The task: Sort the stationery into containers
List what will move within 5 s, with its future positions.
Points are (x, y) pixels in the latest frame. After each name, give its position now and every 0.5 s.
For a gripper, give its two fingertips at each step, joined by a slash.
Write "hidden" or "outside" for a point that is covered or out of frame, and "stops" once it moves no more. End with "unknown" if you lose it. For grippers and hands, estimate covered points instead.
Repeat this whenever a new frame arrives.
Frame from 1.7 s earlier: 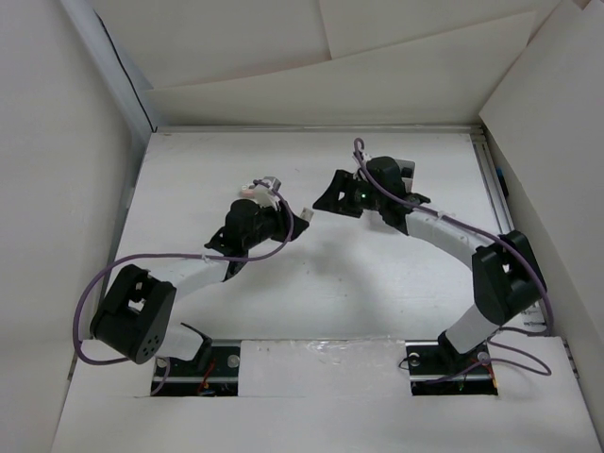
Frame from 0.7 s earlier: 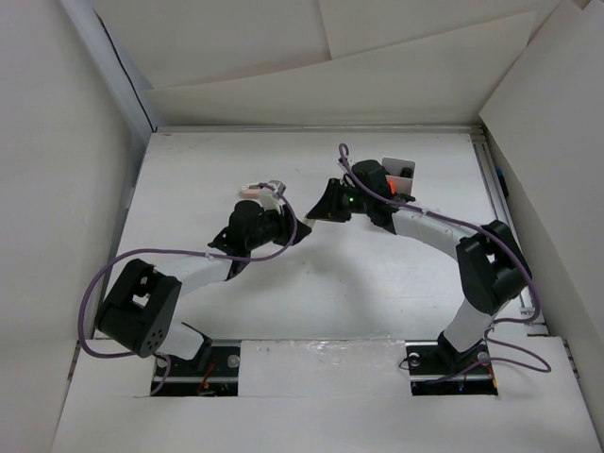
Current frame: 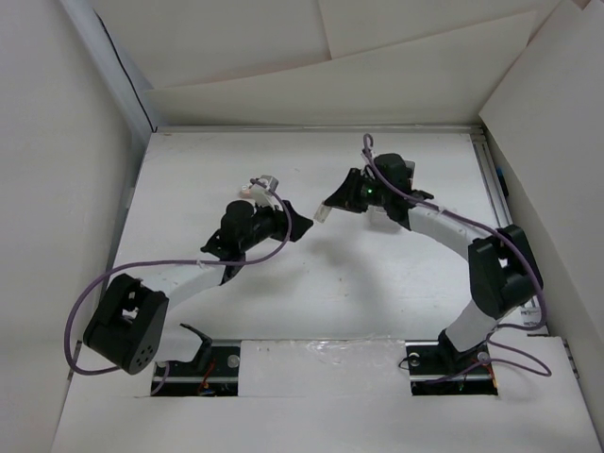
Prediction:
left gripper: (312, 223)/(288, 202) (308, 220)/(284, 201) (303, 217)/(281, 200) (298, 215)/(277, 199) (293, 212)/(274, 197) (289, 209)/(271, 196) (284, 206)/(267, 195) (279, 204)/(264, 194) (274, 201)/(260, 193) (270, 198)/(257, 192) (265, 195)/(253, 191)
right gripper: (324, 203)/(330, 208) (326, 202)/(333, 208) (328, 202)/(336, 208) (331, 202)/(338, 208) (333, 201)/(341, 209) (335, 201)/(344, 209) (338, 200)/(346, 209) (340, 200)/(349, 209) (342, 200)/(352, 210) (345, 199)/(354, 210) (347, 199)/(357, 210)

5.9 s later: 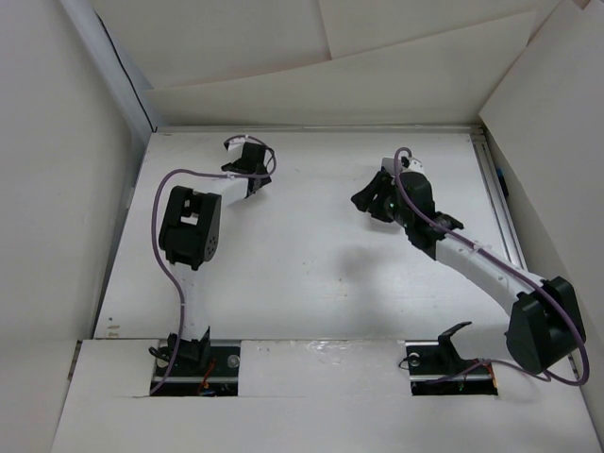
small pink and white stapler: hidden hidden hidden hidden hidden (340, 225) (340, 219) (345, 211) (364, 207) (383, 204) (387, 209)
left gripper: (257, 191)/(247, 189) (257, 190)/(248, 188) (268, 201)/(259, 198) (284, 219)/(275, 214) (313, 232)/(306, 223) (339, 234)/(336, 221) (340, 229)/(336, 217) (341, 223)/(334, 209) (339, 222)/(329, 204) (337, 220)/(325, 198) (338, 222)/(324, 199)
right gripper: (351, 198)/(361, 210) (348, 199)/(359, 211) (345, 199)/(357, 211) (341, 199)/(355, 211) (338, 201)/(353, 212) (332, 206)/(350, 216) (331, 208)/(347, 218) (340, 208)/(349, 218) (359, 202)/(368, 212) (379, 196)/(387, 207) (385, 196)/(397, 208)

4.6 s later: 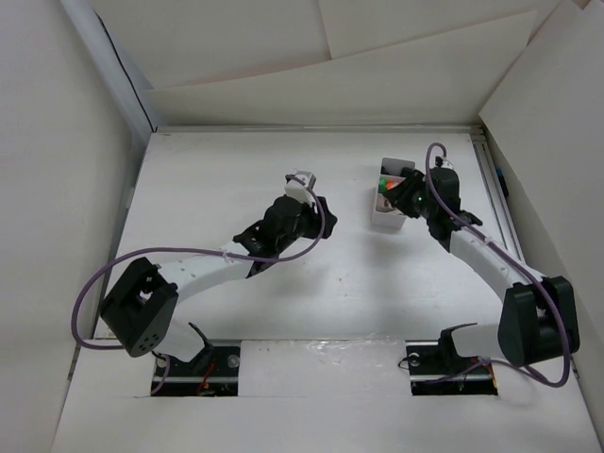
small pink and white stapler: (387, 203) (388, 211) (380, 227) (363, 251) (363, 251) (362, 249) (374, 228) (396, 201) (394, 203) hidden (381, 205)
left gripper: (337, 220)/(324, 197) (338, 223)/(324, 199) (339, 226)/(325, 201) (341, 229)/(326, 203) (337, 227)/(320, 204) (324, 223)/(302, 205) stops
right gripper: (383, 194)/(392, 206) (386, 196)/(398, 208) (391, 196)/(403, 208) (388, 199)/(400, 209) (357, 225)/(377, 235) (351, 246)/(368, 253) (367, 223)/(378, 231) (392, 192)/(400, 201) (389, 194)/(398, 204) (381, 197)/(390, 207) (375, 197)/(385, 209)

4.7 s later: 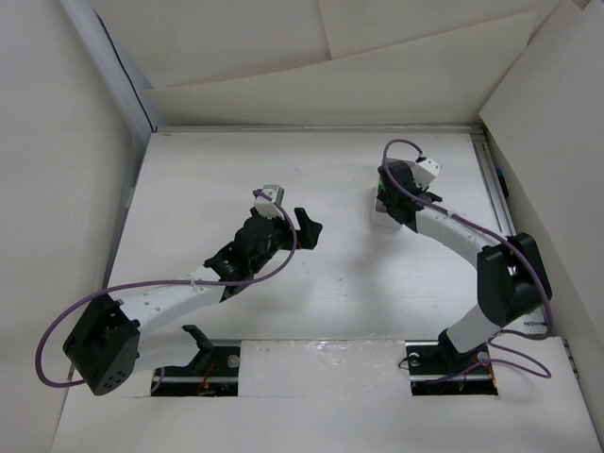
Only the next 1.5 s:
right gripper: (378, 197)/(387, 208) (374, 196)/(384, 210) (373, 191)/(388, 205) (380, 211)/(397, 224)

